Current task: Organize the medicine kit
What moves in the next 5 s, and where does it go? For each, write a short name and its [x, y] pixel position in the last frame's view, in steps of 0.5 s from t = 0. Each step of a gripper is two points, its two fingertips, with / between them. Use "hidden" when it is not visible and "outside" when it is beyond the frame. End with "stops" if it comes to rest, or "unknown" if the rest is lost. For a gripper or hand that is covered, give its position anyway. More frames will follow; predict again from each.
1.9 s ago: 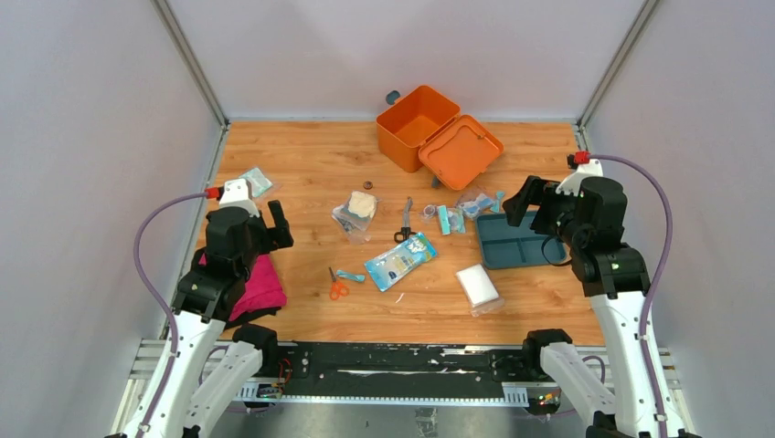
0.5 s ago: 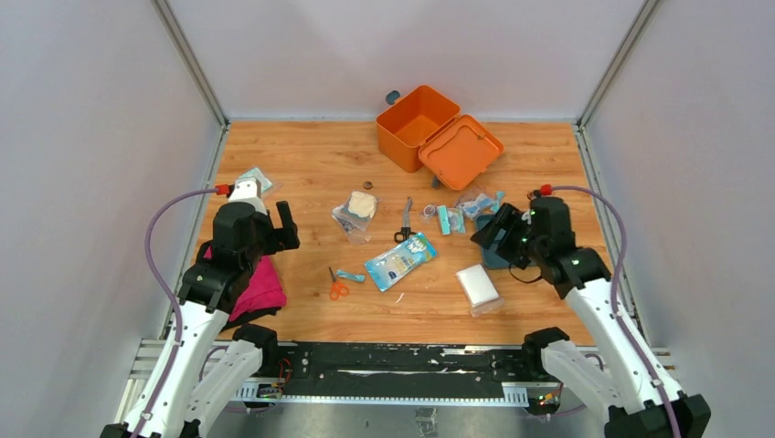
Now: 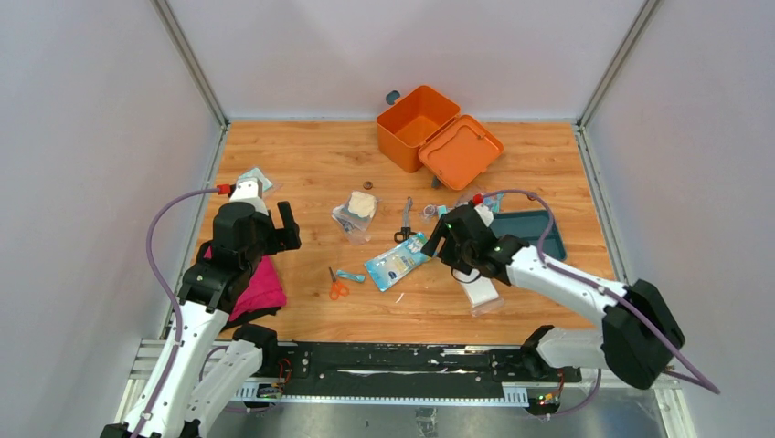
robot's right gripper: [423, 248]/[447, 259] [408, 167]/[432, 175] [413, 136]/[434, 142] [421, 132]/[439, 137] [426, 137]/[436, 139] [430, 139]/[433, 139] [436, 141]/[439, 140] [436, 132]/[452, 131] [428, 192]/[452, 199] [400, 246]/[421, 259] [401, 255]/[417, 267]

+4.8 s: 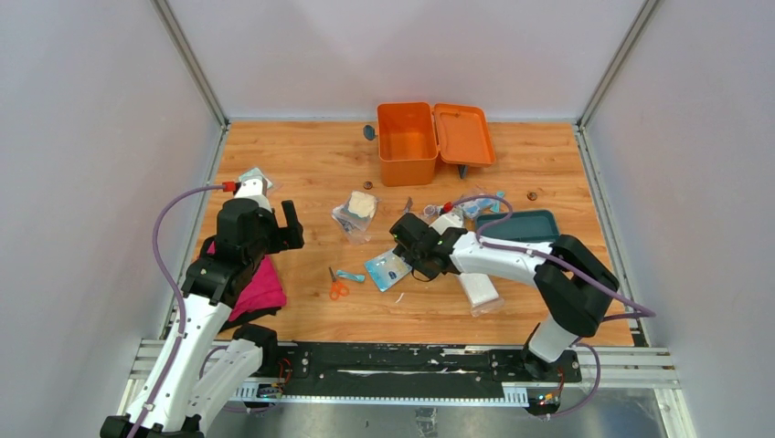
long light-blue packet: [401, 261] [406, 252] [412, 243] [424, 211] [435, 143] [408, 117] [402, 136] [403, 146] stops
robot's right gripper: [400, 251]/[419, 264] [404, 258]/[415, 266] [416, 257]/[416, 257] [434, 205]/[434, 205] [444, 134]/[444, 134] [412, 112]/[412, 112] [401, 129]/[408, 126] [428, 105]/[442, 102] [472, 193]/[494, 192] [484, 275]/[505, 276] [475, 279]/[493, 283]

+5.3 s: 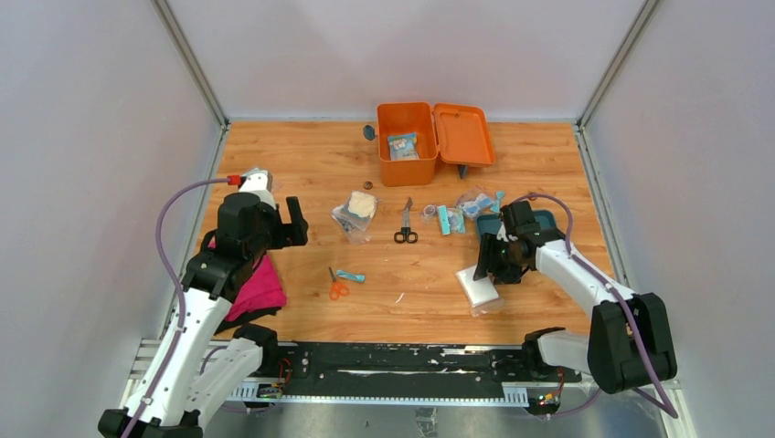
white gauze pack: [480, 289] [478, 290] [463, 293] [459, 293] [458, 287] [452, 244] [429, 164] [415, 130] [412, 139] stops
robot's right gripper: [475, 277]/[494, 281] [473, 278]/[492, 283] [462, 277]/[476, 282] [466, 285]/[474, 287] [468, 282]/[468, 282] [465, 241]/[465, 241] [442, 157]/[442, 157] [418, 114]/[418, 114] [413, 121]/[418, 122] [444, 132]/[453, 133] [438, 208]/[454, 206]

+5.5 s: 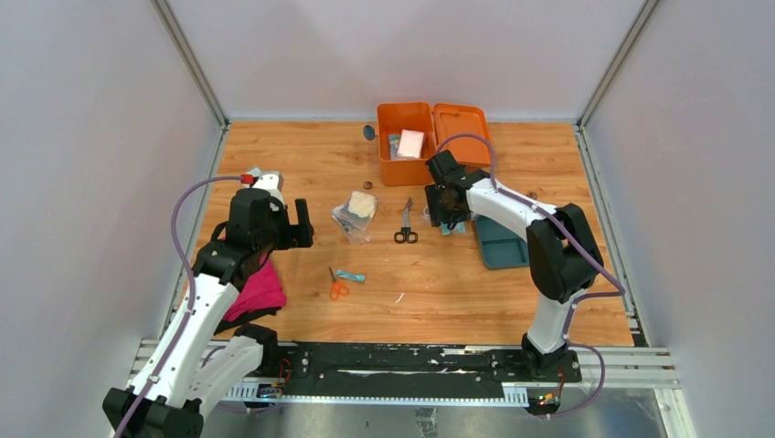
small teal bandage packet: [451, 220] [451, 220] [451, 220] [448, 204] [423, 148] [410, 148] [401, 148] stops
robot's left gripper: [276, 231]/[312, 229] [276, 230]/[312, 228] [298, 224]/[330, 218] [304, 227]/[334, 220] [306, 242]/[335, 234] [306, 248]/[334, 240] [308, 235]/[338, 225] [323, 199]/[351, 194] [338, 199]/[360, 199] [342, 199]/[361, 202] [347, 205]/[356, 206]
robot's right gripper: [437, 224]/[454, 221] [447, 219]/[450, 218] [442, 223]/[451, 221] [445, 212]/[445, 212] [422, 146]/[422, 146] [401, 139]/[410, 137] [434, 162]/[446, 160] [455, 253]/[464, 251] [458, 267]/[466, 266] [460, 273]/[468, 272] [460, 275]/[468, 274]

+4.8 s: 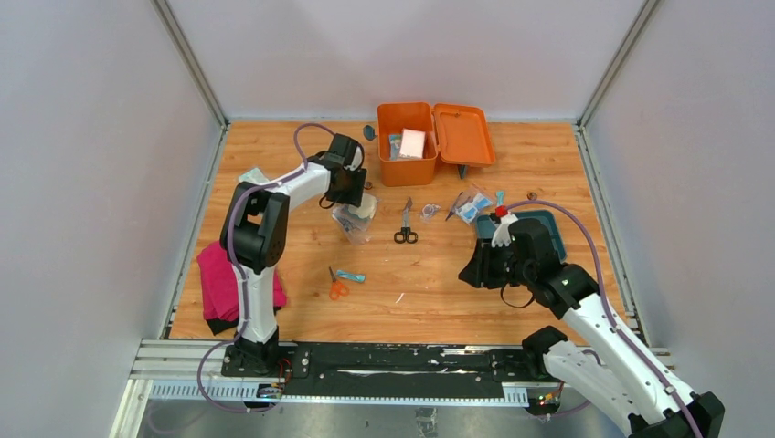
bag of beige gloves: [361, 206] [363, 207] [361, 205] [361, 208] [362, 213] [364, 215] hidden hidden [389, 131] [399, 141] [411, 150]
robot's left gripper: [344, 202]/[359, 205] [351, 205]/[352, 206] [351, 195]/[351, 195] [361, 170]/[361, 170] [348, 164]/[369, 165] [366, 206]/[385, 214] [359, 219]/[374, 225] [365, 221]/[365, 221] [376, 173]/[376, 173] [406, 127]/[406, 128] [408, 136]/[422, 140]

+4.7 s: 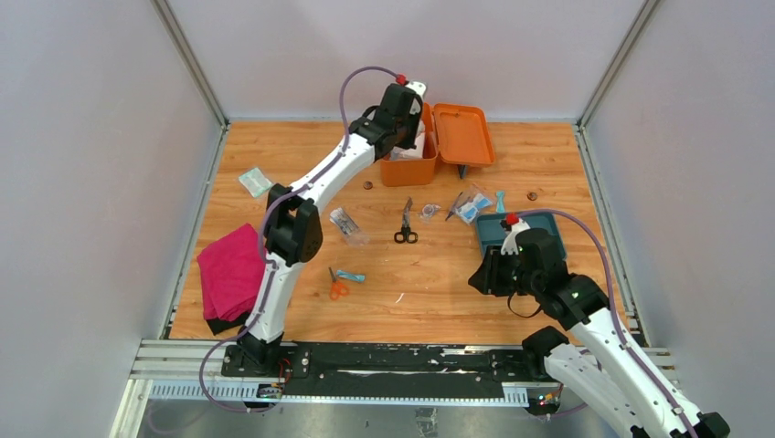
clear bag of small sachets: [350, 224] [350, 224] [350, 224] [350, 224] [350, 224] [350, 223] [351, 202] [359, 175] [397, 127] [407, 146] [407, 149]
robot's left gripper: [410, 137]/[412, 137] [398, 140]/[416, 143] [346, 181]/[368, 176] [335, 224]/[356, 215] [334, 233]/[353, 223] [337, 233]/[349, 227] [338, 229]/[340, 229] [354, 170]/[355, 170] [397, 123]/[398, 123] [411, 128]/[415, 128] [390, 129]/[401, 130]
robot's right gripper: [470, 280]/[478, 280] [470, 281]/[478, 281] [471, 279]/[480, 279] [470, 277]/[480, 276] [470, 276]/[480, 275] [470, 276]/[480, 276] [470, 276]/[480, 276] [470, 276]/[480, 275] [469, 276]/[479, 275] [469, 276]/[478, 276] [478, 263]/[490, 264]

